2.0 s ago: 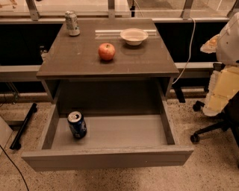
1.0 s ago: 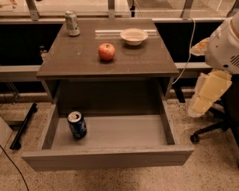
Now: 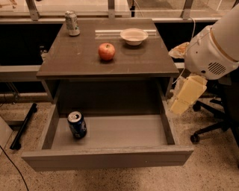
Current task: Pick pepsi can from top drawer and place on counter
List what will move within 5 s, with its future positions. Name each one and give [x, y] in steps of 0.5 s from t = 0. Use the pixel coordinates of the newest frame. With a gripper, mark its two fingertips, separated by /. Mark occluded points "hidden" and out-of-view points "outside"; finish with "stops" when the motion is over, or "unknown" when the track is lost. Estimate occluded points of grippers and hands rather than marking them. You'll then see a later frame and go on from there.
robot gripper: [170, 115]/[170, 54] [160, 119]/[166, 61] [142, 123]/[150, 69] [124, 126]/[133, 77] [115, 126]/[126, 80] [107, 126]/[121, 83] [97, 126]/[111, 85] [85, 129]/[99, 91] [77, 132]/[91, 96] [71, 133]/[83, 102] [67, 126]/[72, 112]

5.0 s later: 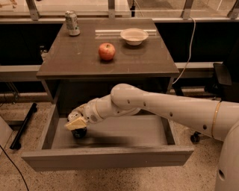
blue pepsi can: [77, 125] [84, 117] [90, 109] [100, 95] [110, 73] [106, 70] [96, 60] [90, 56] [84, 51] [80, 48] [79, 49]
robot gripper: [67, 126]/[72, 112] [73, 118]/[78, 104] [78, 110]/[84, 95] [89, 95]/[93, 80] [101, 73]/[104, 56] [97, 69]/[100, 53] [87, 60]/[90, 42] [81, 55]/[84, 39] [75, 50]/[78, 35] [71, 48]/[74, 33] [70, 48]/[73, 34]

